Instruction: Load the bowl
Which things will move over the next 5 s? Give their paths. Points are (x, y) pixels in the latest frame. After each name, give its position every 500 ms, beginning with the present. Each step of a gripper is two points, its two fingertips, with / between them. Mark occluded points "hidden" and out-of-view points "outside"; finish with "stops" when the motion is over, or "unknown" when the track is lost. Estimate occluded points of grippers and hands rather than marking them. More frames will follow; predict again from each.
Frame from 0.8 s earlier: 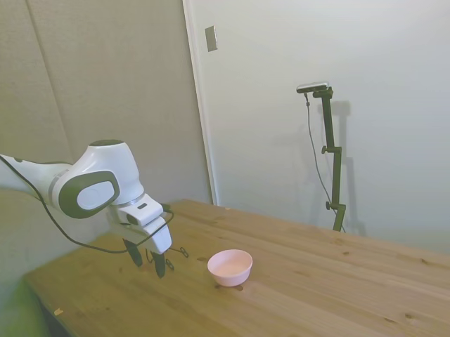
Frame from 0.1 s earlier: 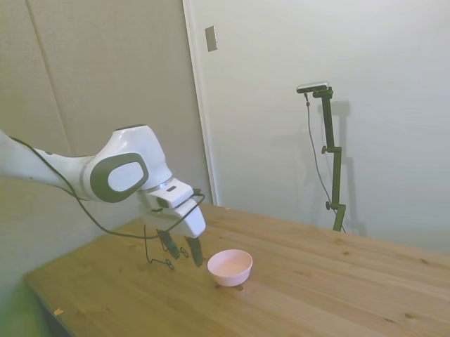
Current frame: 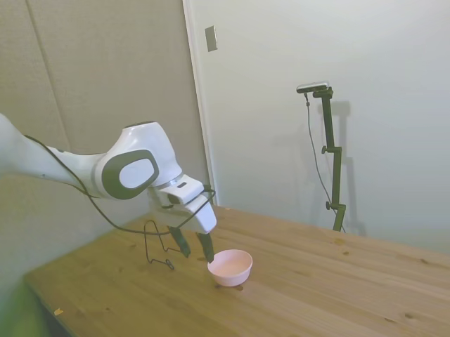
pink bowl: (230, 267) (230, 267) (230, 267) (230, 267) (231, 268) (227, 264) (216, 252) (204, 241) (182, 233) (165, 232) (162, 234)
gripper: (210, 258)/(190, 252) (228, 254)/(208, 248) (227, 259)/(209, 253) (230, 269)/(212, 262) (232, 271)/(217, 264) (228, 269)/(221, 266) (226, 258)/(226, 258) (191, 231)/(191, 231) (168, 220)/(168, 220) (152, 219)/(152, 219) (151, 221)/(151, 221)

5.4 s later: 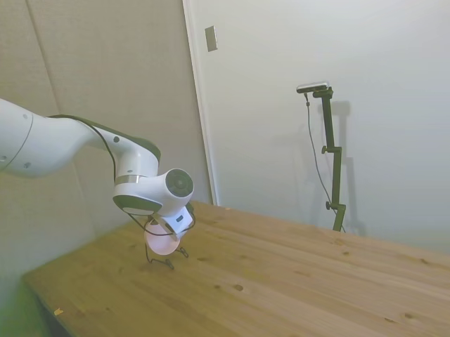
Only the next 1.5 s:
gripper: (153, 223)/(153, 223) (154, 227)/(154, 227) (153, 227)/(153, 227) (157, 216)/(150, 208)

